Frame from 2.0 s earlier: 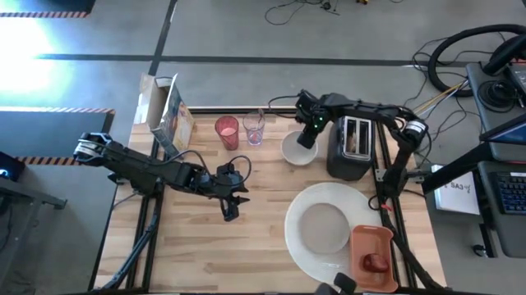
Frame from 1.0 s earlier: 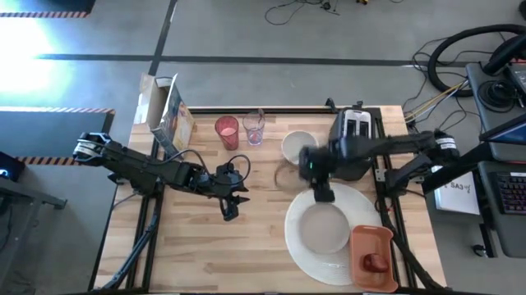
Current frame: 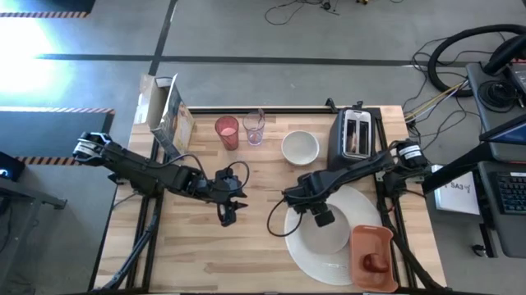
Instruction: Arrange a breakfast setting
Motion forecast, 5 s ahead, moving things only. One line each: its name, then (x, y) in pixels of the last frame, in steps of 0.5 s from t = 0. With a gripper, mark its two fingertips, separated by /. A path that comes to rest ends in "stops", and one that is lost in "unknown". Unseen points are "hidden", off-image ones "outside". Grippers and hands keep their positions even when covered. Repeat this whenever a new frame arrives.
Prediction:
small beige plate: (324, 229) (324, 229) (322, 231) (301, 227) (268, 206) (256, 186) (254, 179) stops
round white placemat: (335, 233) (335, 233) (335, 233) (335, 233) (335, 233) (335, 233) (335, 233) (335, 233) (335, 233) (334, 233) (323, 231)
orange rectangular dish: (373, 258) (373, 258) (373, 258) (373, 258) (373, 258) (373, 258) (373, 258) (373, 258) (373, 258) (372, 258) (364, 252)
red apple: (375, 263) (375, 263) (375, 263) (375, 263) (375, 263) (375, 263) (375, 263) (375, 263) (375, 263) (374, 262) (367, 256)
robot's left gripper: (246, 197)/(247, 204) (244, 197)/(245, 204) (241, 195)/(242, 202) (236, 198)/(236, 205) (236, 202)/(236, 209) (233, 211)/(232, 219) stops
robot's right gripper: (315, 208)/(312, 202) (317, 208)/(315, 204) (315, 208)/(315, 208) (299, 203)/(299, 203) (273, 181)/(273, 181) (265, 162)/(265, 162) (265, 155)/(266, 153) (289, 173)/(290, 171) (311, 207)/(312, 205) (320, 216)/(321, 214) (305, 220)/(306, 218)

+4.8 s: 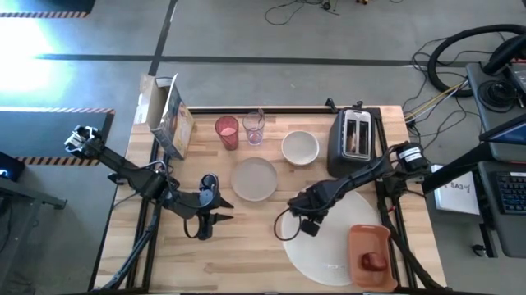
small beige plate: (254, 179) (254, 179) (240, 173) (234, 171) stops
round white placemat: (332, 234) (311, 228) (290, 224) (283, 221) stops
orange rectangular dish: (372, 257) (352, 244) (332, 235) (324, 231) (325, 231) (325, 231) (325, 231) (325, 231) (325, 232) (329, 240) (348, 248)
red apple: (374, 261) (356, 248) (337, 239) (329, 236) (329, 237) (329, 237) (329, 237) (329, 237) (330, 238) (330, 249) (348, 264)
robot's right gripper: (314, 218)/(315, 217) (294, 214)/(294, 213) (273, 212)/(273, 211) (266, 209)/(266, 208) (280, 198)/(281, 197) (306, 196)/(307, 194) (320, 208)/(320, 200) (328, 207)/(327, 201) (326, 208)/(326, 206) (332, 214)/(332, 214) (351, 219)/(351, 219)

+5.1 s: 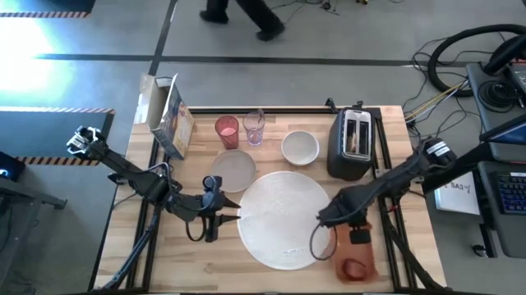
orange rectangular dish: (353, 250) (367, 260) (370, 262) (374, 263) stops
red apple: (354, 268) (367, 280) (368, 281) (374, 282) (379, 279) (378, 278) (377, 279) stops
robot's left gripper: (241, 208)/(241, 216) (242, 206)/(242, 215) (243, 205)/(243, 214) (244, 204)/(244, 213) (244, 204)/(244, 212) (244, 204)/(244, 212) (244, 200)/(244, 209) stops
robot's right gripper: (360, 222)/(360, 222) (378, 235)/(378, 235) (383, 234)/(383, 234) (382, 232)/(382, 232) (380, 231)/(379, 231) (379, 232)/(379, 232) (380, 237)/(379, 237) (378, 240)/(377, 236) (382, 237)/(382, 232) (377, 238)/(376, 230) (383, 234)/(382, 226)

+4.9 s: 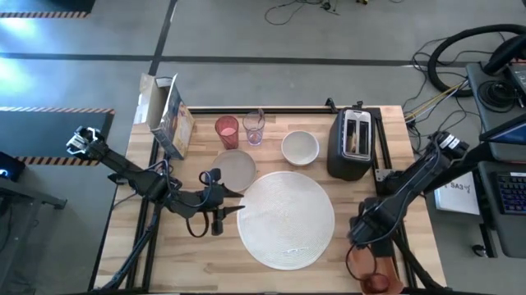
round white placemat: (285, 220) (285, 220) (285, 220) (285, 220) (285, 220) (284, 220) (281, 220) (278, 217) (276, 212) (271, 202) (269, 197)
robot's left gripper: (244, 197)/(245, 205) (246, 202)/(247, 210) (243, 206)/(244, 214) (244, 218)/(245, 225) (246, 213)/(246, 220) (251, 216)/(252, 222) (249, 218)/(250, 224) (242, 214)/(243, 221) (241, 211)/(241, 218) (237, 201)/(239, 207) (238, 200)/(240, 206)
robot's right gripper: (380, 237)/(379, 229) (361, 230)/(361, 223) (326, 206)/(329, 200) (321, 212)/(324, 207) (320, 219)/(323, 214) (318, 220)/(321, 216) (315, 221)/(318, 216) (312, 215)/(315, 211) (304, 203)/(308, 199) (304, 197)/(307, 193) (304, 199)/(307, 194)

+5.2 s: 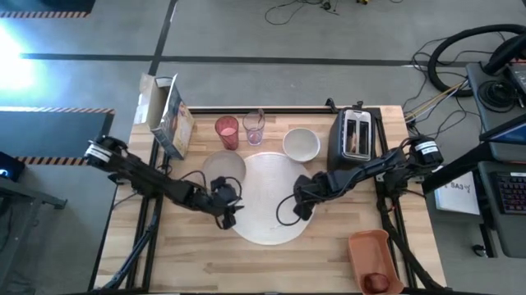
small beige plate: (224, 171) (224, 171) (224, 171) (222, 172) (220, 175) (234, 185) (246, 199) stops
robot's left gripper: (241, 199)/(243, 206) (223, 190)/(225, 196) (220, 188)/(222, 194) (219, 190)/(221, 195) (221, 194)/(221, 194) (235, 206)/(235, 206) (240, 220)/(240, 220) (241, 220)/(240, 223) (247, 220)/(246, 226) (242, 206)/(241, 212) (241, 203)/(239, 209)
robot's right gripper: (302, 201)/(305, 197) (298, 201)/(300, 196) (298, 201)/(300, 196) (298, 201)/(300, 196) (298, 201)/(300, 196) (299, 201)/(301, 196) (309, 200)/(310, 194) (309, 200)/(310, 195) (305, 188)/(306, 182) (307, 165)/(308, 159) (305, 163)/(304, 158)

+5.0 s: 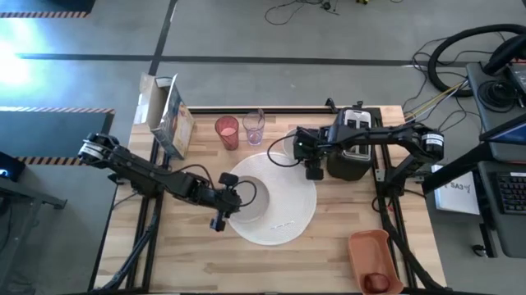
white bowl: (302, 145) (302, 145) (302, 145) (305, 147) (304, 159) (298, 182) (294, 190) (291, 188) stops
robot's right gripper: (305, 163)/(304, 158) (303, 163)/(303, 158) (303, 167)/(303, 161) (303, 164)/(303, 164) (301, 174)/(301, 174) (300, 206)/(300, 206) (296, 212)/(296, 212) (292, 214)/(291, 211) (286, 195)/(286, 188) (287, 199)/(286, 192) (282, 194)/(281, 187)

